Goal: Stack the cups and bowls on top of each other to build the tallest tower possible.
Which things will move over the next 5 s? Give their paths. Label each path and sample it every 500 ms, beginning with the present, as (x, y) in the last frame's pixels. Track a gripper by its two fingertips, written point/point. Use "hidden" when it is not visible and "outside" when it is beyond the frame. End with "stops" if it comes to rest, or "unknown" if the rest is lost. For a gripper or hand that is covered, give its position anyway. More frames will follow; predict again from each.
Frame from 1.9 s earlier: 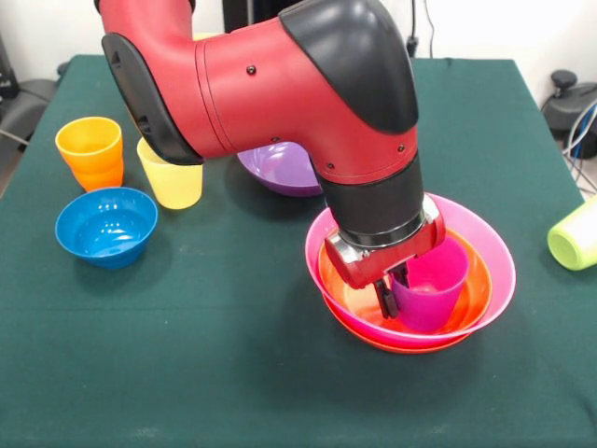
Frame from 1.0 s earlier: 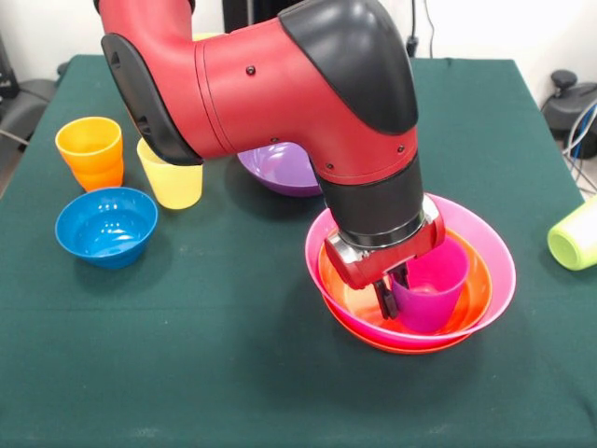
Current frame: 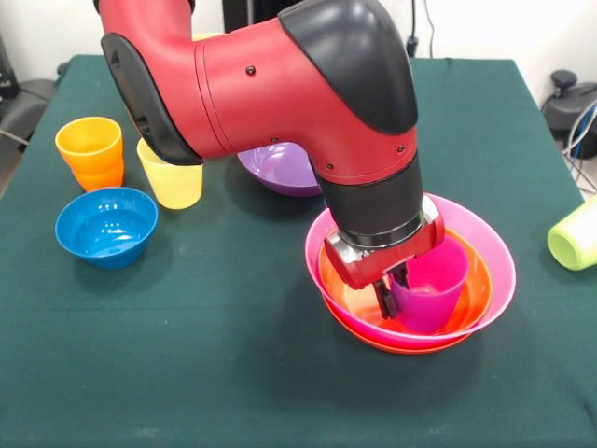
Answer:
magenta cup: (428, 284) (427, 275) (420, 234) (419, 182) (417, 178) (419, 198) (421, 210) (416, 225) (413, 233) (412, 237) (412, 240)
gripper: (403, 310)/(403, 310) (403, 308)/(403, 308) (396, 263)/(396, 263) (392, 211)/(392, 211) (391, 208)/(391, 208) (392, 226)/(392, 226) (395, 237)/(395, 237) (390, 257)/(390, 257) (389, 259)/(389, 259) (389, 262)/(389, 262) (390, 269)/(390, 269)

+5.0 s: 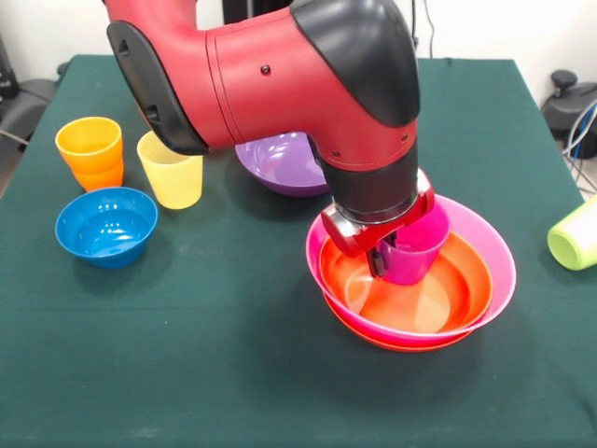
magenta cup: (412, 240) (411, 242) (411, 242) (411, 243) (410, 242) (409, 244) (408, 234) (397, 190) (381, 167) (383, 165) (413, 183)
gripper: (390, 269)/(390, 269) (389, 270)/(389, 270) (389, 270)/(389, 270) (387, 269)/(387, 269) (388, 270)/(388, 270) (387, 273)/(387, 273) (385, 266)/(385, 266) (374, 213)/(374, 213) (356, 191)/(356, 191) (362, 194)/(362, 194) (387, 212)/(387, 212)

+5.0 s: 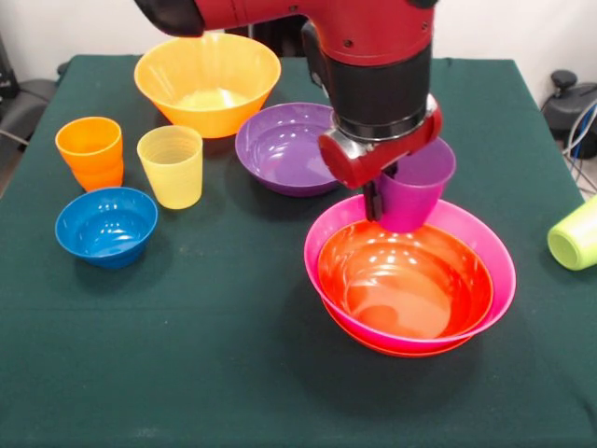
magenta cup: (413, 183) (422, 201) (416, 228) (416, 246) (416, 249) (416, 249) (415, 252) (416, 256) (412, 257) (406, 254) (406, 254)
orange bowl: (405, 287) (405, 287) (405, 287) (405, 287) (405, 287) (405, 287) (407, 290) (409, 294) stops
large pink bowl: (409, 274) (409, 274) (409, 274) (409, 274) (409, 274) (409, 274) (411, 277) (413, 282) stops
red-orange bowl: (401, 298) (401, 298) (401, 298) (401, 298) (401, 298) (401, 298) (402, 301) (404, 306) (407, 311) stops
gripper: (387, 212)/(387, 212) (396, 230)/(396, 230) (391, 259)/(391, 259) (391, 274)/(391, 274) (393, 276)/(393, 276) (393, 276)/(393, 276) (394, 281)/(394, 281) (396, 285)/(396, 285) (411, 286)/(379, 305) stops

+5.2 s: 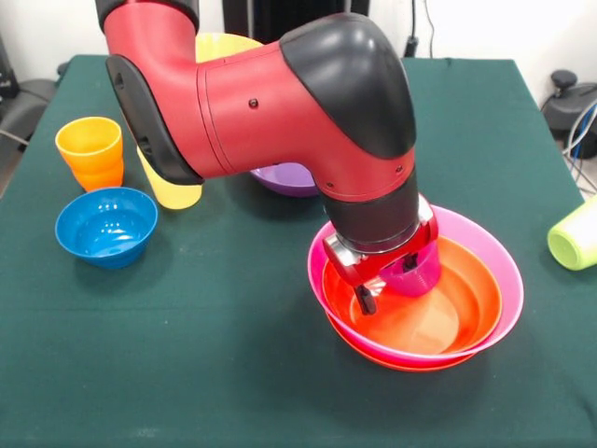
magenta cup: (406, 254) (406, 255) (410, 255) (412, 255) (415, 255) (417, 255) (422, 254) (435, 252) (438, 253) (443, 253) (463, 259)
gripper: (413, 287)/(380, 306) (420, 273)/(387, 293) (425, 254)/(392, 275) (430, 247)/(396, 268) (431, 247)/(397, 268) (432, 248)/(398, 269) (433, 248)/(400, 269) (415, 260)/(415, 260) (420, 261)/(420, 261) (422, 261)/(422, 261) (437, 270)/(437, 270)

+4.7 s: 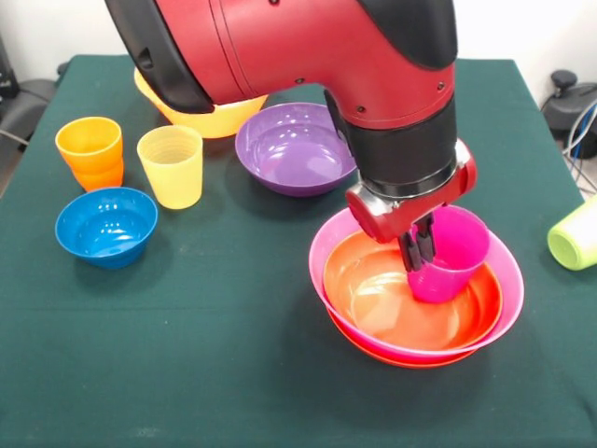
magenta cup: (446, 254) (474, 263) (487, 271) (484, 282) (475, 283) (464, 279) (451, 276) (419, 251) (398, 225) (402, 222) (404, 219)
gripper: (427, 261)/(427, 261) (450, 273)/(450, 273) (475, 279)/(475, 279) (464, 287)/(464, 287) (452, 294)/(452, 294) (444, 288)/(444, 288) (430, 286)/(430, 286) (395, 260)/(395, 260) (380, 232)/(380, 232) (386, 228)/(386, 228) (388, 225)/(388, 225)

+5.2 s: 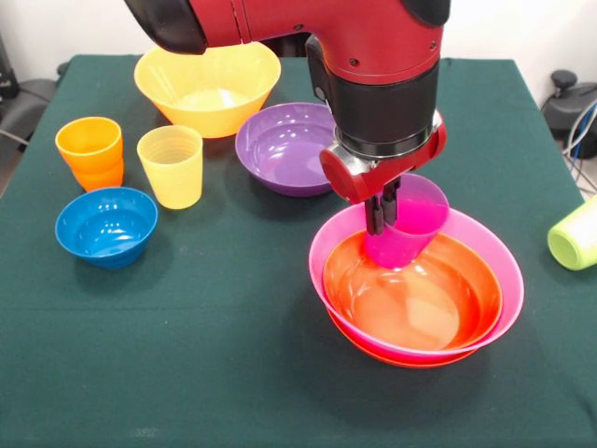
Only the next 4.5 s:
magenta cup: (404, 219) (408, 221) (415, 224) (413, 225) (409, 228) (409, 247) (396, 236) (361, 219) (336, 210) (343, 208)
gripper: (389, 225)/(389, 225) (393, 227)/(393, 227) (400, 229)/(400, 229) (398, 230)/(398, 230) (394, 234)/(394, 234) (388, 254)/(388, 254) (379, 240)/(379, 240) (336, 217)/(336, 217) (299, 194)/(299, 194) (305, 192)/(305, 192)

